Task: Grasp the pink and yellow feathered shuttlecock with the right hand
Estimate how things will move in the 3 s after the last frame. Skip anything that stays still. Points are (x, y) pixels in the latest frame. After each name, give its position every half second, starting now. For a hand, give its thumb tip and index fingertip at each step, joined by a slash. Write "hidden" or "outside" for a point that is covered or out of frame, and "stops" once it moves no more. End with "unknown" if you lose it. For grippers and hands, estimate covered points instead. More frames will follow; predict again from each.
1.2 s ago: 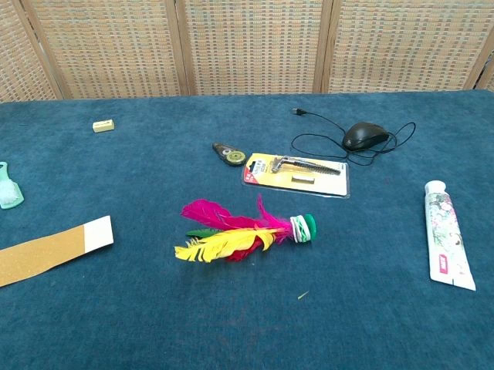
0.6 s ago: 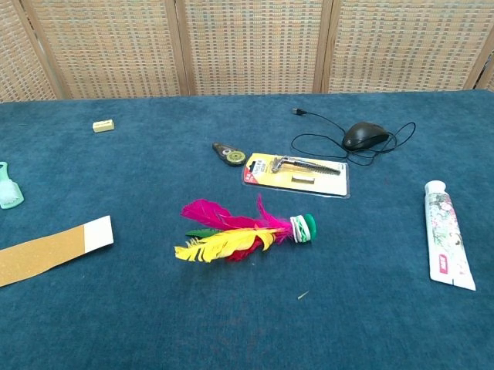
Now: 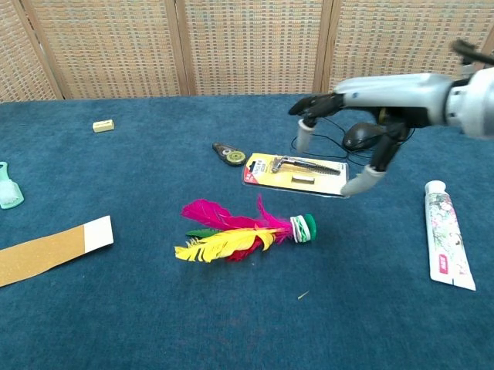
pink and yellow feathered shuttlecock: (244, 231) (243, 232) (242, 235) (240, 234) (230, 222) (235, 190) (273, 185)
right robot hand: (343, 191)/(301, 150) (262, 217)/(239, 193) (244, 237)/(231, 220) (233, 229)/(228, 217) (225, 214)/(224, 204) (240, 187)/(237, 173) (282, 183)/(277, 171)

